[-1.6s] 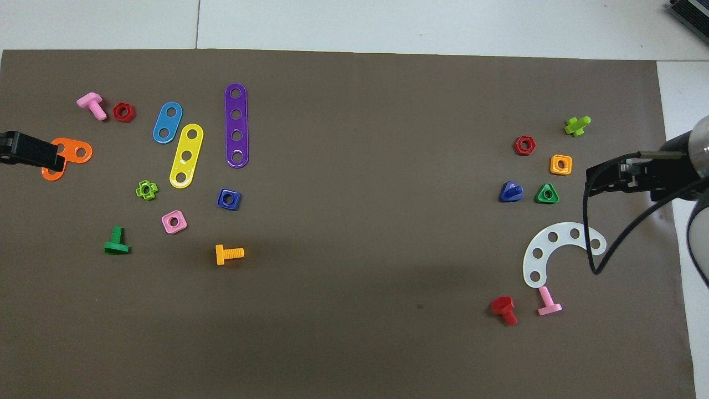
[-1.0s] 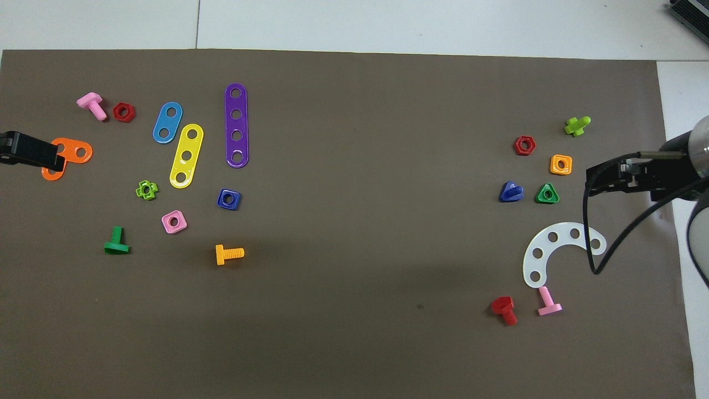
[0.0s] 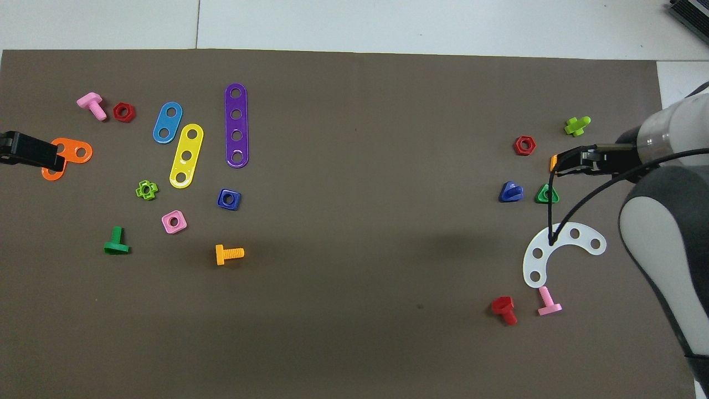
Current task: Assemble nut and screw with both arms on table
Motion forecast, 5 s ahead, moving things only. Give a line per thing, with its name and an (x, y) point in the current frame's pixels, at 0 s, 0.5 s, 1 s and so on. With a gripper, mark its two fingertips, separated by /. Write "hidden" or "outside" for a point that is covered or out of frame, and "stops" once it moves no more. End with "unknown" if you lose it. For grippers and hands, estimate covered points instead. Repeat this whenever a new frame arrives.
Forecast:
blue triangular-head screw: (511, 192) (511, 192) (511, 192) (511, 192) (511, 193) (510, 195) (488, 190) hidden hidden hidden (358, 225)
blue square nut: (228, 199) (228, 199) (228, 199) (228, 199) (228, 199) (228, 199) (228, 199) (228, 199) (228, 199) (230, 199) (257, 193)
robot's left gripper: (54, 160)/outside (54, 161)/outside (56, 163)/outside (74, 185)/(15, 180) (171, 190)/(122, 186) (218, 184)/(179, 178) (237, 186)/(205, 177) (237, 195)/(207, 186) (236, 200)/(214, 193) (233, 196)/(216, 191) (267, 191)/(248, 189)
robot's right gripper: (583, 168)/(537, 165) (544, 175)/(506, 173) (532, 185)/(499, 184) (524, 188)/(502, 188) (522, 189)/(503, 189) (516, 193)/(508, 194) (485, 185)/(477, 185) (414, 196)/(405, 196) (373, 215)/(365, 214) (365, 222)/(353, 220) (433, 193)/(391, 187)

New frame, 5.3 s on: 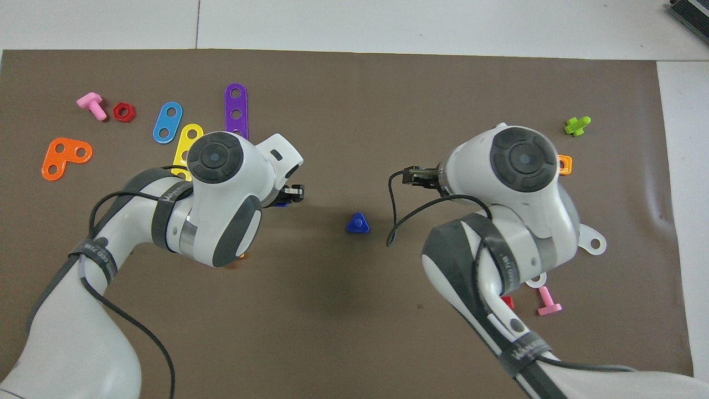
blue square nut: (280, 197) hidden hidden hidden hidden hidden hidden hidden (357, 227) stops
robot's left gripper: (316, 205)/(297, 206) (370, 223)/(350, 226) (371, 226)/(352, 229) (370, 224)/(351, 227) (369, 222)/(350, 225) (368, 220)/(349, 224) (366, 224)/(347, 227) (373, 217)/(335, 224) (303, 183)/(260, 186) (165, 180)/(121, 180) (102, 189)/(45, 187)
robot's right gripper: (511, 177)/(465, 171) (605, 174)/(552, 165) (638, 164)/(578, 156) (629, 165)/(570, 159) (628, 166)/(569, 160) (626, 168)/(568, 163) stops

